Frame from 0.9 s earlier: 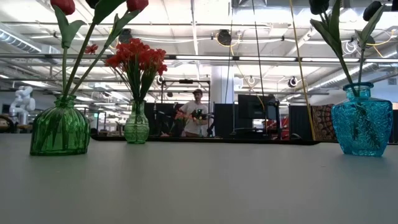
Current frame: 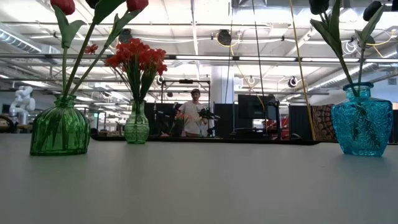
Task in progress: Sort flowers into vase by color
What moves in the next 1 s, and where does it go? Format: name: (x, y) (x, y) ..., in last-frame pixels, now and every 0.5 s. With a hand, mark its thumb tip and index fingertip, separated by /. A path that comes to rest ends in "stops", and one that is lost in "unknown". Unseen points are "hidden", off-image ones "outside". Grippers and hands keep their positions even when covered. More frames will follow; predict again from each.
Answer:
hand on the left: (185, 116)/(185, 118) (186, 117)/(185, 119) (192, 116)/(194, 118)

